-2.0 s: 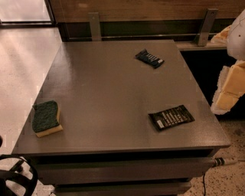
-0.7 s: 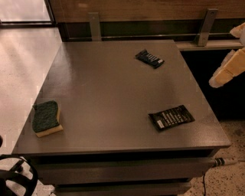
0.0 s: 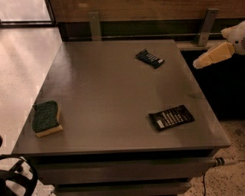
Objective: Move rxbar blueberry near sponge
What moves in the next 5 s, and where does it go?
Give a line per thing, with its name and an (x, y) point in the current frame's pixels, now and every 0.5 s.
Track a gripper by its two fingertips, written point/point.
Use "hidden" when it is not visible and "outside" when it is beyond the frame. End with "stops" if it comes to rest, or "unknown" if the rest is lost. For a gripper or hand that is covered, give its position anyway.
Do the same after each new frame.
robot gripper with yellow fingers: (195, 65)/(222, 32) (186, 60)/(210, 34) (182, 59)/(206, 34) (169, 61)/(193, 37) (157, 63)/(180, 40) (146, 65)/(170, 44) (141, 66)/(165, 47) (140, 67)/(163, 50) (140, 66)/(162, 50) (142, 64)/(161, 50) (146, 60)/(157, 52)

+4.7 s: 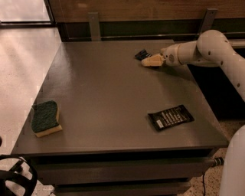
robot gripper with yellow fingers: (143, 63)/(160, 51) (147, 59)/(156, 52) (149, 58)/(154, 53) stops

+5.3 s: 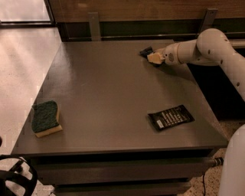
dark blue blueberry RXBAR: (152, 57) (152, 57) (152, 56) (153, 54) (157, 47) (161, 43) (163, 42) (159, 49) (150, 60) (140, 72) (128, 79)
robot gripper with yellow fingers: (149, 58)/(154, 53) (149, 58)/(154, 53) (148, 57)/(154, 52) (149, 55)/(155, 50) (152, 49)/(158, 42) (157, 44)/(162, 38) (159, 44)/(164, 37) (156, 51)/(161, 43) (146, 63)/(151, 54) (137, 75)/(140, 65) (125, 83)/(128, 72)

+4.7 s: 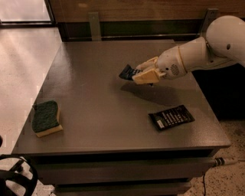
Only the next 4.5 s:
dark blue blueberry RXBAR: (137, 75) (124, 81) (111, 86) (110, 86) (106, 85) (99, 84) (88, 83) (82, 85) (81, 87) (80, 89)
robot gripper with yellow fingers: (134, 79)/(137, 69) (121, 85)/(123, 73) (109, 90)/(110, 78) (107, 90)/(108, 78) (103, 90)/(104, 78) (96, 88)/(96, 77) (85, 87)/(85, 76) (80, 89)/(80, 78) (78, 91)/(79, 80) (78, 93)/(78, 82)

